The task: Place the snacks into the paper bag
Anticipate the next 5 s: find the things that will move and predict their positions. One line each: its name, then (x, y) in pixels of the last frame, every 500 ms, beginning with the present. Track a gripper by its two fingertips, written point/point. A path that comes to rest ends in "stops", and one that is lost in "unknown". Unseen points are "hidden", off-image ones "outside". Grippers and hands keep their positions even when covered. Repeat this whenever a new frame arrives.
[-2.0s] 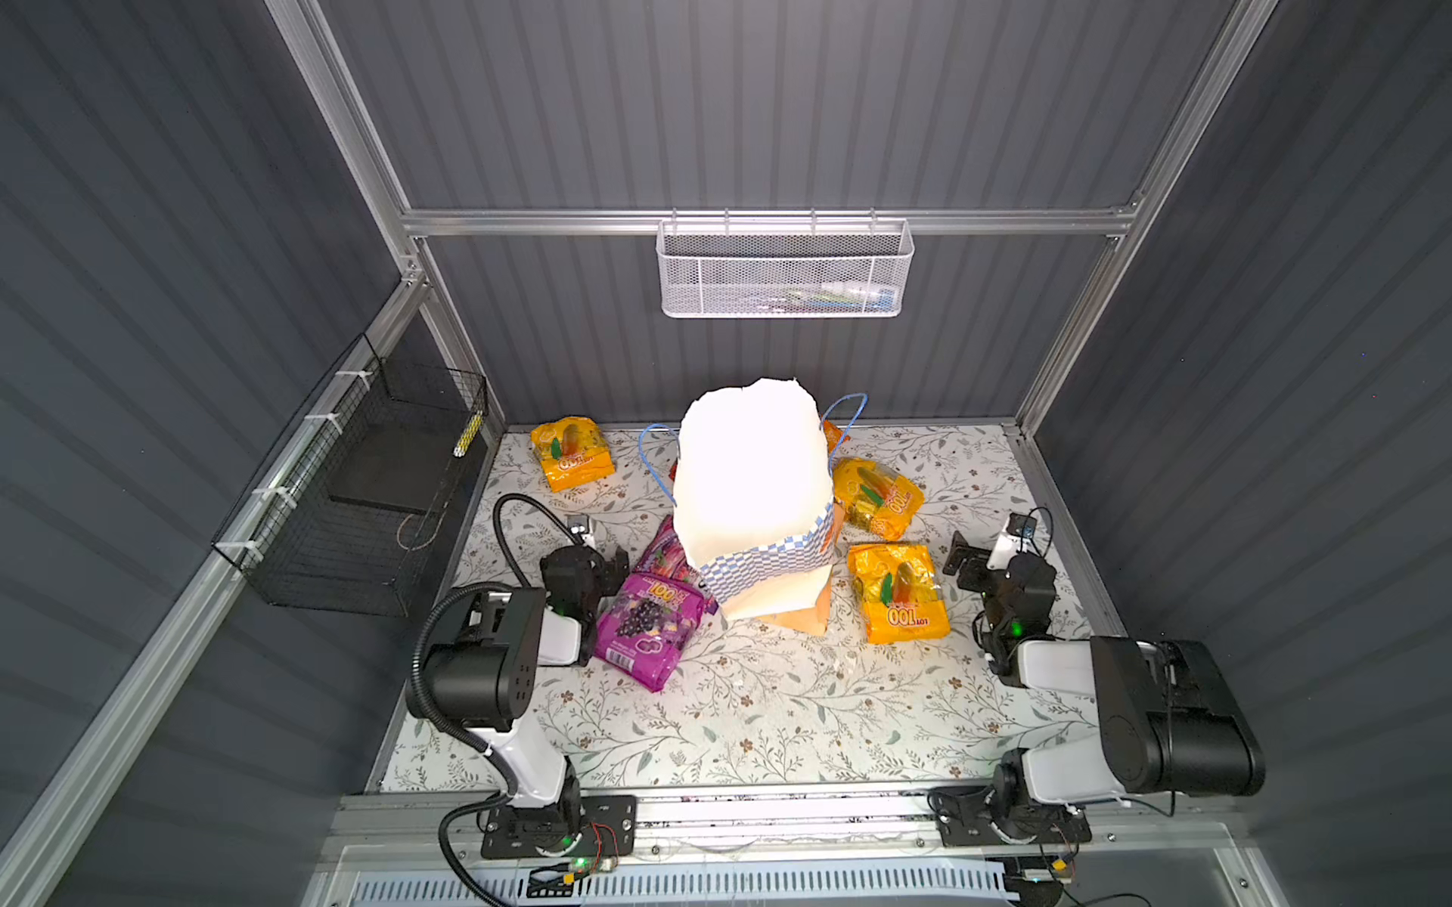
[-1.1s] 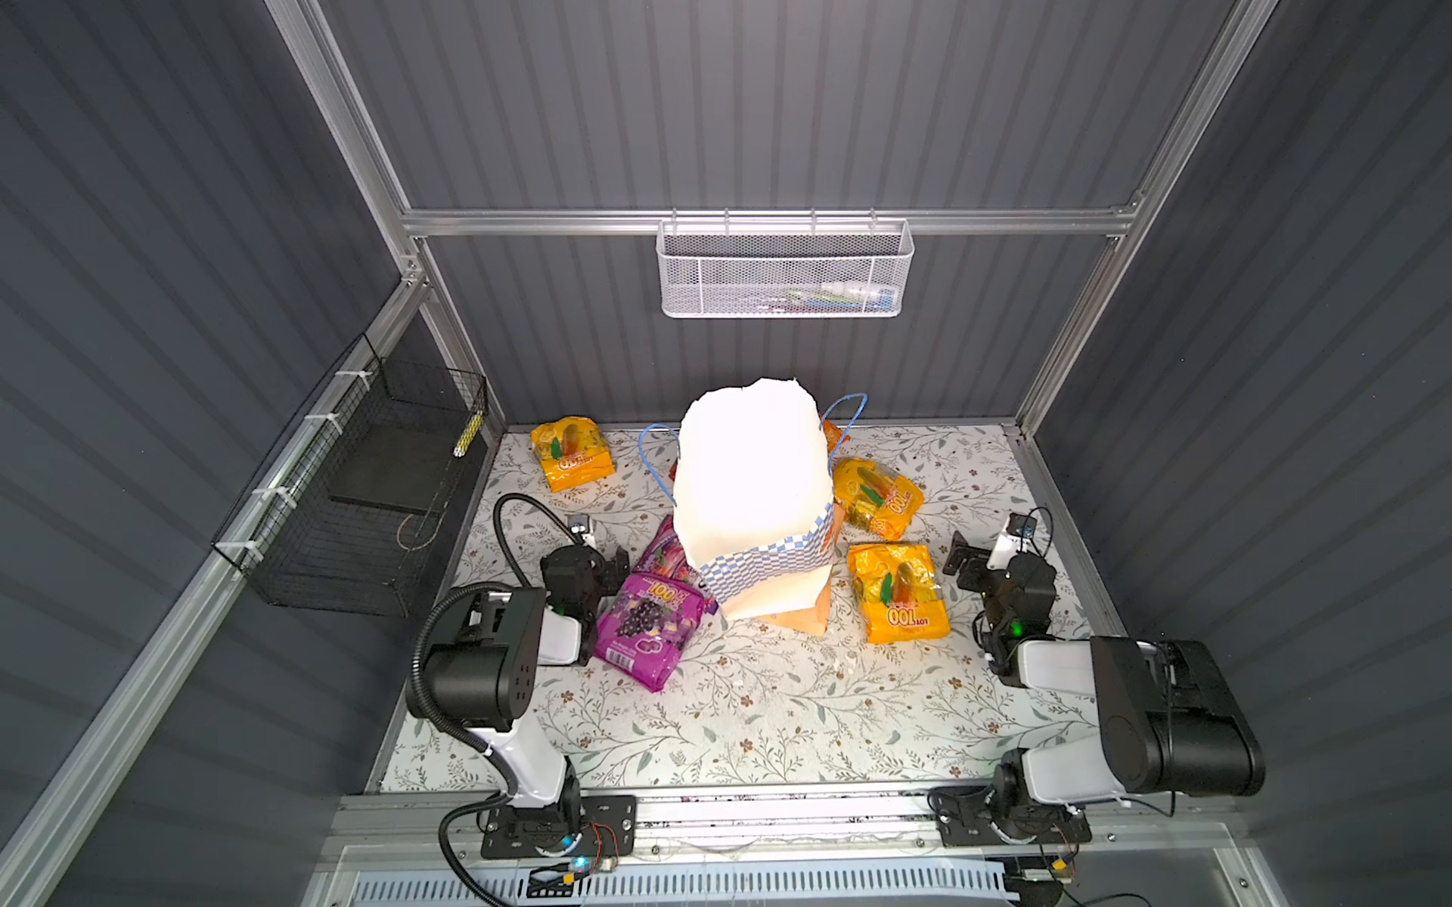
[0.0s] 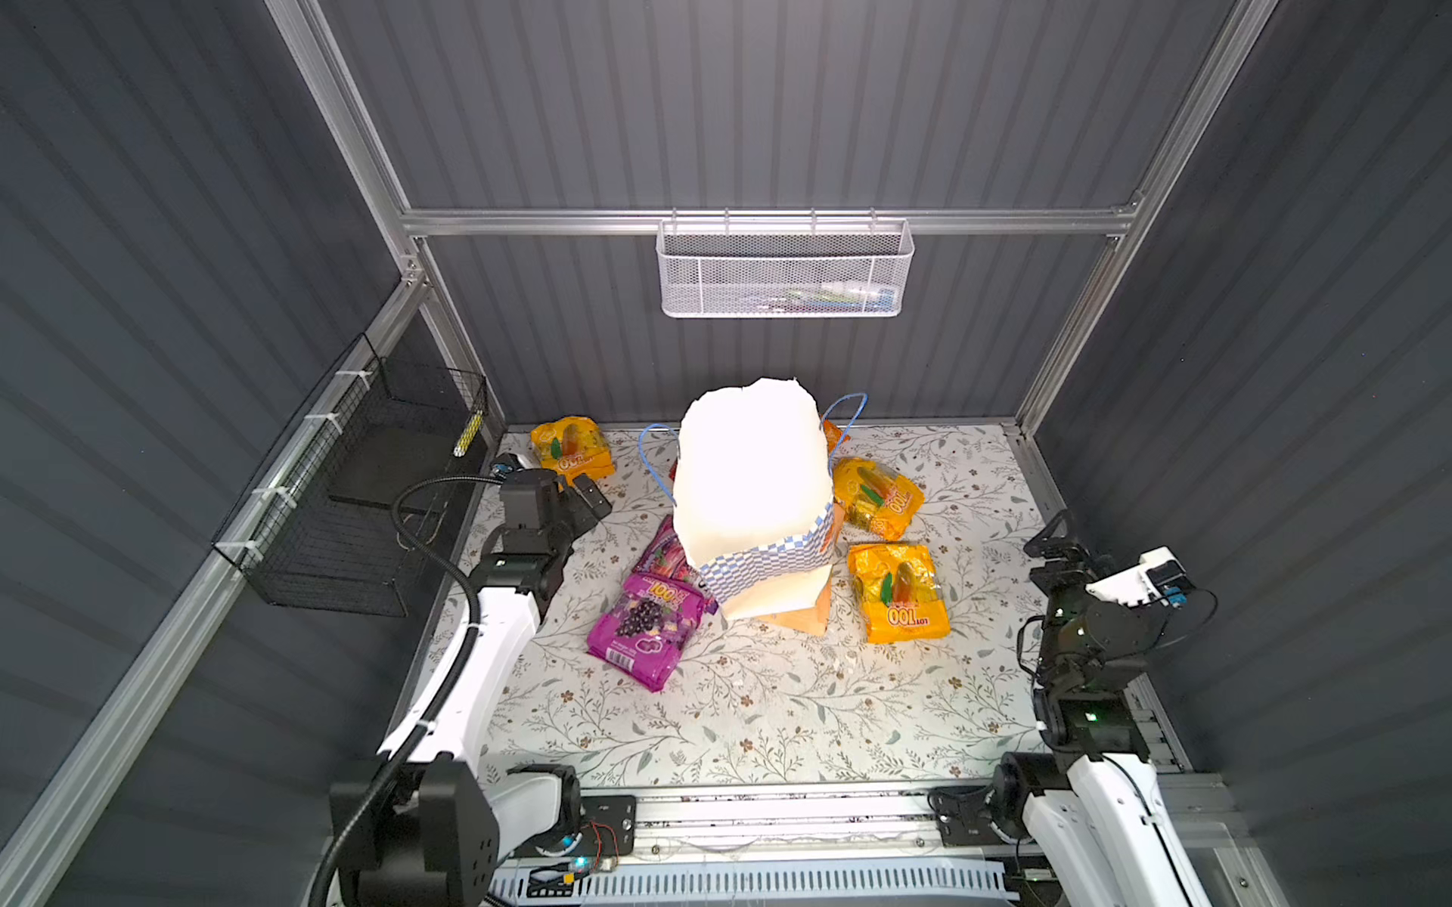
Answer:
blue checkered paper bag: (755, 499) (755, 499) (758, 499) (754, 489) (723, 454) (680, 447) (664, 450) (662, 456) (687, 435) (789, 467) (795, 485)
large pale orange pouch: (787, 565) (787, 565) (787, 565) (787, 565) (787, 565) (787, 565) (787, 565) (778, 565) (821, 533) (976, 460) (973, 394)
robot's left gripper: (544, 517)/(592, 484) (626, 454)/(684, 444) (630, 485)/(690, 483) (663, 486)/(696, 481) (670, 461)/(670, 461) (588, 425)/(588, 425) (584, 434)/(584, 434) (585, 434)/(585, 434) (613, 420)/(613, 420) (714, 433)/(714, 433) (753, 484)/(753, 484)
robot's right gripper: (1064, 511)/(1102, 552) (1001, 507)/(1041, 541) (980, 512)/(1018, 544) (970, 518)/(1008, 546) (899, 526)/(939, 544) (819, 536)/(856, 551) (812, 530)/(846, 544) (798, 541)/(817, 549) (843, 507)/(843, 507) (1002, 442)/(1002, 442) (1084, 378)/(1084, 378)

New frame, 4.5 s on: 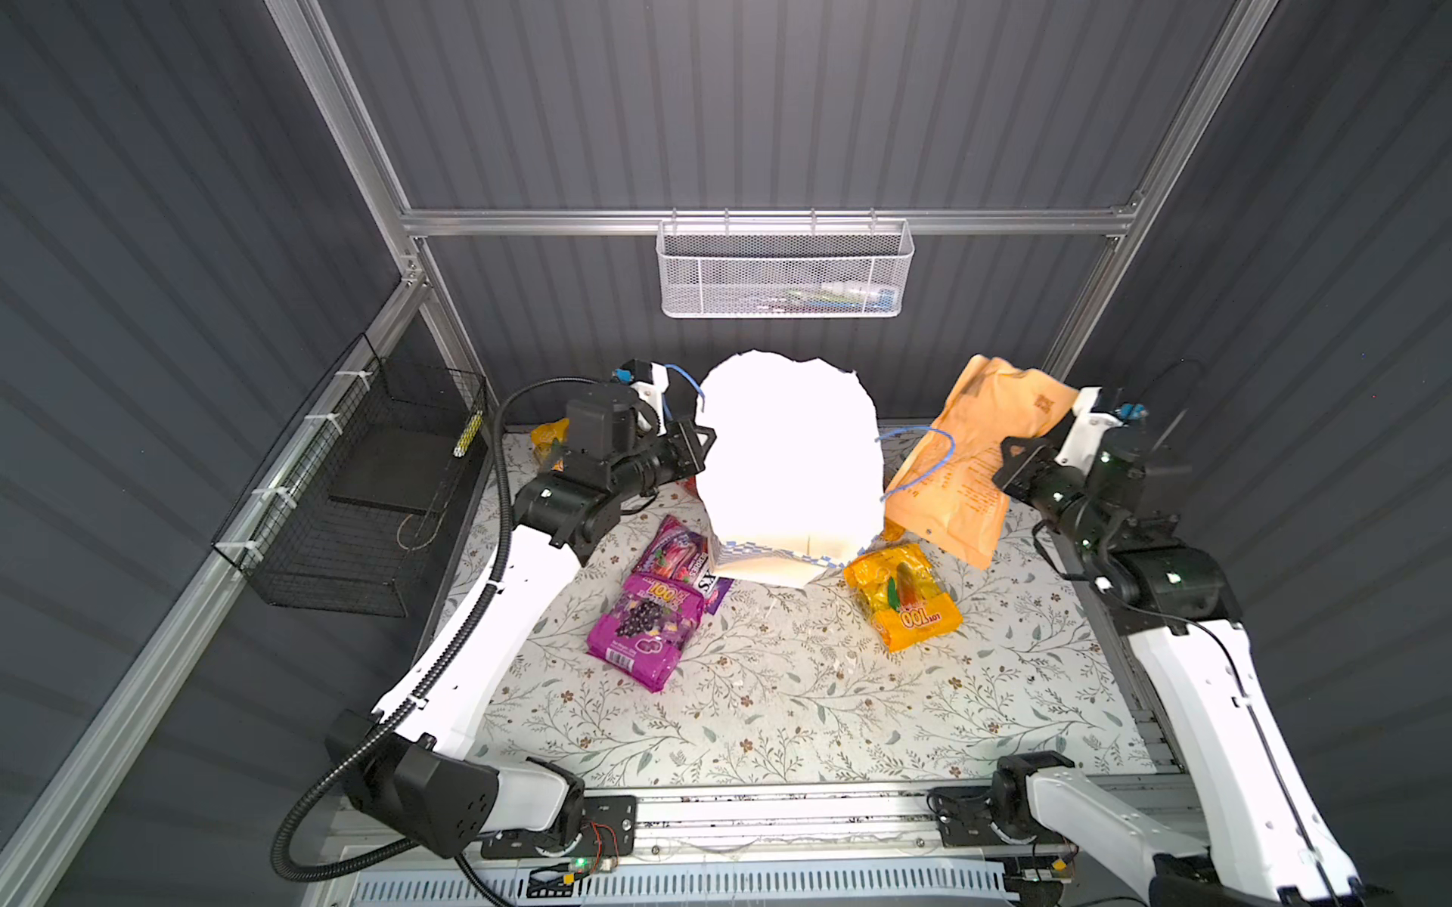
blue checkered paper bag: (789, 467) (795, 485) (801, 503) (801, 520) (802, 528) (802, 531) (805, 531) (795, 529) (786, 528) stops
large pale orange pouch: (976, 460) (973, 394) (970, 328) (1013, 300) (882, 421) (805, 512) (796, 531) (781, 536) stops
robot's left gripper: (714, 433)/(714, 433) (753, 484)/(753, 484) (748, 488)/(748, 488) (728, 488)/(728, 487) (742, 493)/(742, 493) (739, 491)/(739, 491) (740, 494)/(740, 494) (732, 496)/(732, 496) (722, 499)/(722, 499) (710, 507)/(710, 507) (725, 515)/(725, 515)
robot's right gripper: (1001, 442)/(1001, 442) (1084, 378)/(1084, 378) (975, 316)/(975, 316) (1054, 289)/(1054, 289) (847, 393)/(847, 393) (813, 493)/(813, 493) (802, 511)/(802, 511) (789, 505)/(819, 507) (840, 448)/(897, 443) (966, 536)/(1024, 561) (938, 620)/(980, 657)

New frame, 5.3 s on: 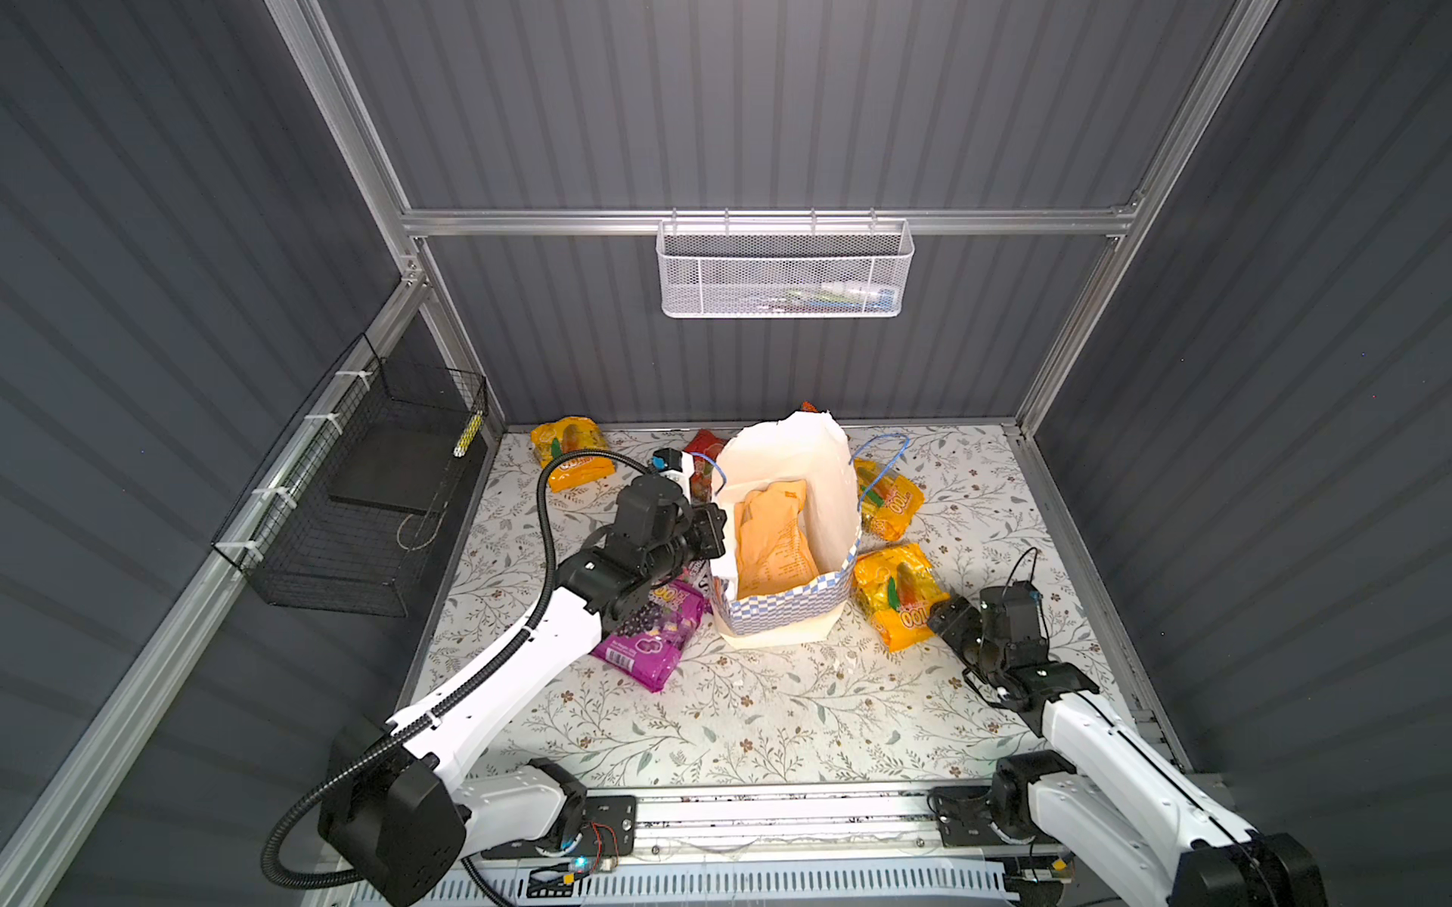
yellow mango snack packet: (901, 596) (901, 594) (898, 594) (935, 554) (971, 515) (870, 478) (801, 497) (786, 547) (771, 563) (788, 572) (801, 578)
robot's right gripper: (936, 607)/(968, 639) (937, 607)/(951, 623) (942, 607)/(942, 608) (978, 575)/(978, 575) (1010, 490)/(1010, 490) (897, 408)/(897, 408) (814, 465)/(814, 465) (787, 507)/(787, 507) (759, 523)/(759, 523) (794, 544)/(800, 543) (812, 482)/(858, 469)

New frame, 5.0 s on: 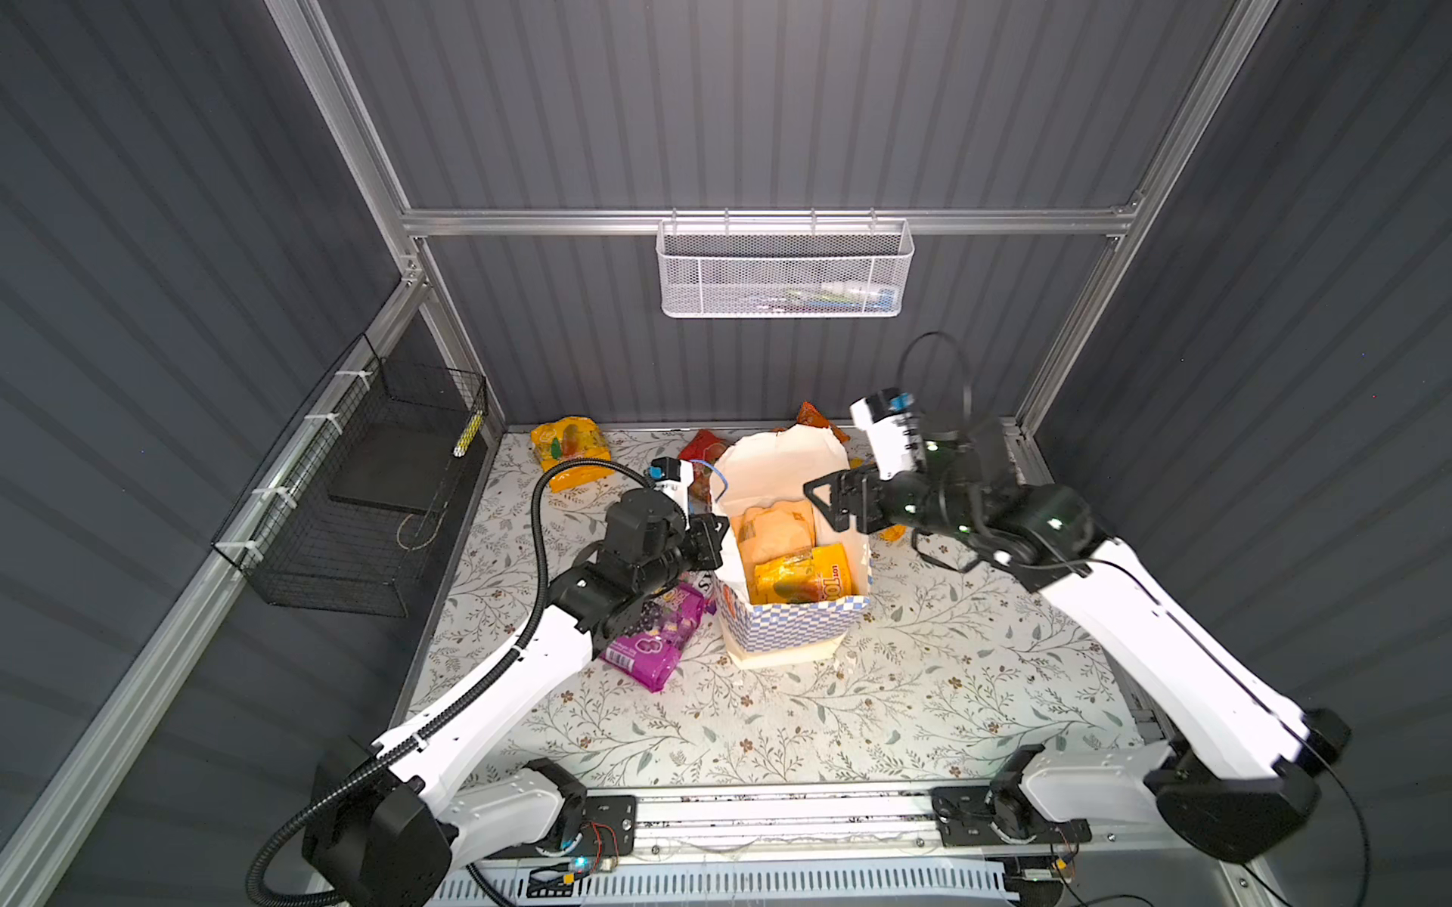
yellow mango snack packet: (876, 497) (876, 497) (876, 497) (876, 497) (876, 497) (876, 497) (876, 497) (876, 497) (876, 497) (879, 498) (910, 497)
robot's right gripper: (803, 492)/(846, 479) (864, 489)/(916, 482) (877, 495)/(878, 495) (880, 516)/(881, 516) (877, 528)/(898, 524) (996, 484)/(1058, 500) (960, 500)/(995, 537) (902, 525)/(921, 561) (895, 512)/(901, 540) (894, 517)/(894, 518) (915, 494)/(915, 494)

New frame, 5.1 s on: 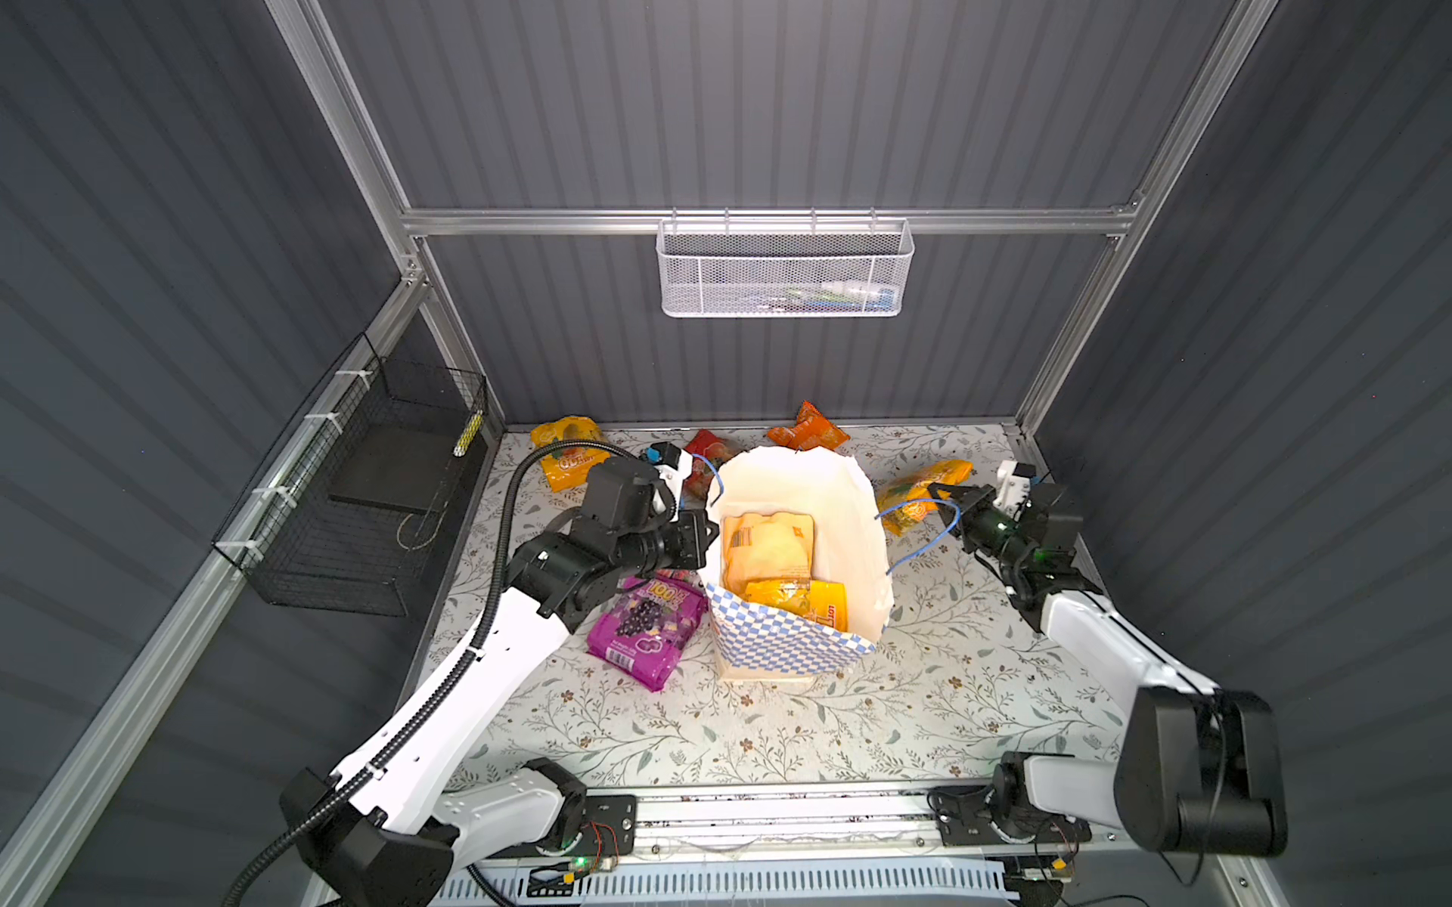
yellow mango snack packet: (921, 497) (979, 437) (886, 447) (819, 483) (792, 514) (787, 520) (781, 529) (775, 542) (783, 557) stops
robot's right gripper: (929, 488)/(929, 488) (994, 443)/(995, 443) (931, 437)/(931, 437) (808, 495)/(809, 495) (794, 520)/(794, 520) (778, 515)/(779, 515) (774, 506)/(774, 507) (766, 515)/(768, 517) (750, 487)/(777, 503) (790, 423)/(852, 426) (907, 474)/(975, 483)

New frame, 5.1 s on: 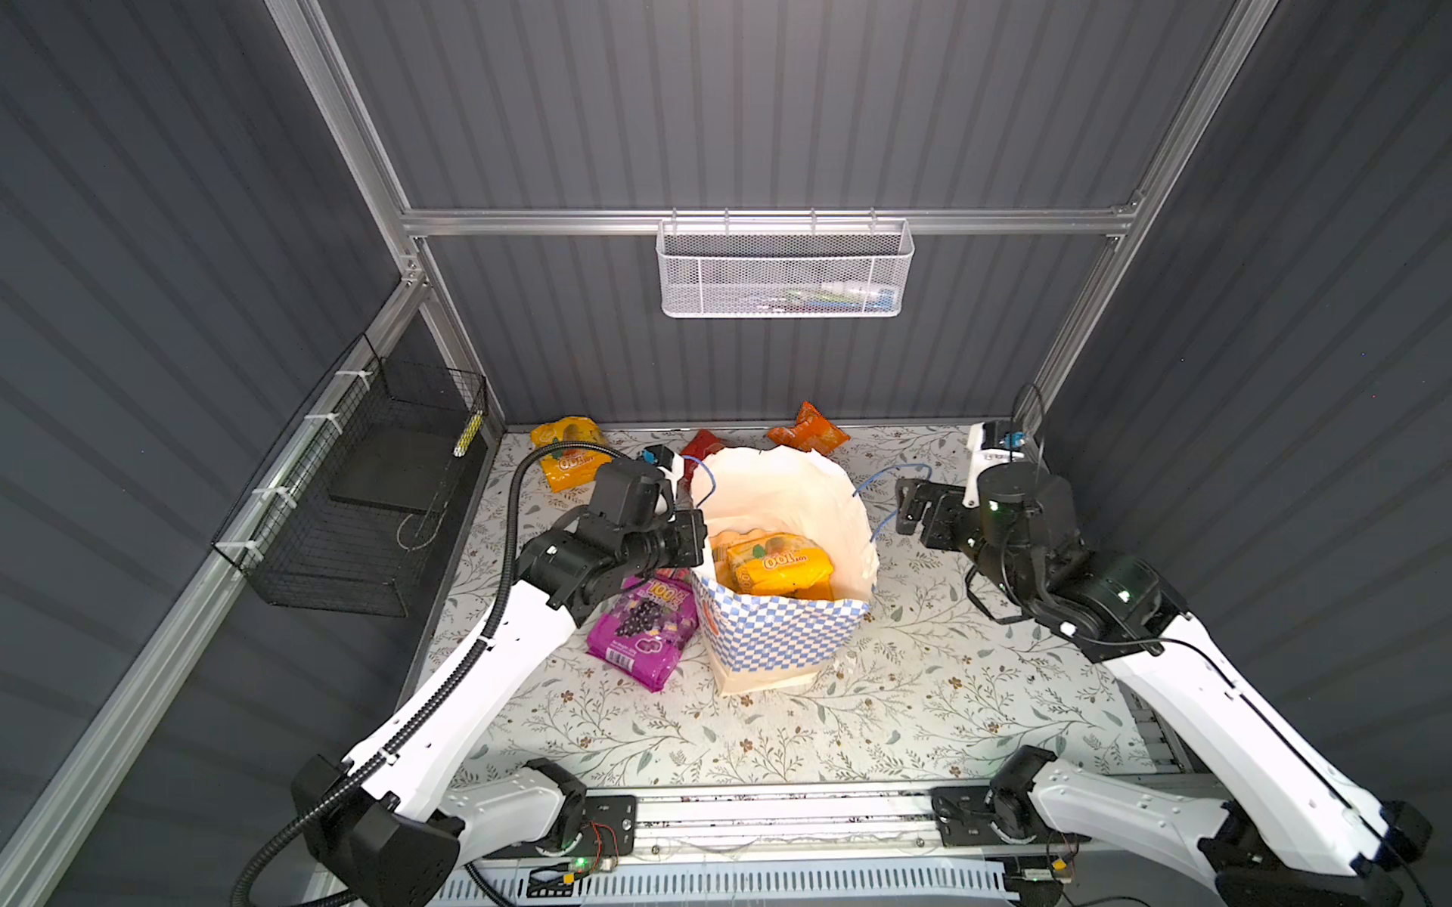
blue checkered paper bag: (783, 569) (807, 558) (830, 546) (855, 549) stops
large pale orange pouch: (758, 576) (790, 570) (821, 565) (837, 567) stops
yellow mango snack packet: (792, 605) (820, 599) (849, 592) (849, 599) stops
yellow mango snack packet: (778, 567) (805, 559) (833, 551) (842, 558) (851, 560) stops
robot's left gripper: (703, 529)/(703, 529) (703, 529)/(703, 529) (741, 513)/(741, 513) (790, 501)/(790, 501) (761, 473)/(813, 465) (739, 466)/(793, 464) (612, 571)/(673, 559) (592, 668)/(643, 633) (617, 667)/(646, 638) (639, 647)/(645, 640) (642, 630)/(642, 630)
robot's right gripper: (899, 483)/(965, 491) (876, 495)/(876, 495) (921, 476)/(921, 476) (942, 505)/(942, 505) (966, 508)/(966, 508) (964, 508)/(964, 508) (962, 510)/(962, 510) (943, 525)/(943, 525) (938, 526)/(938, 526) (922, 524)/(922, 524) (911, 526)/(911, 526)

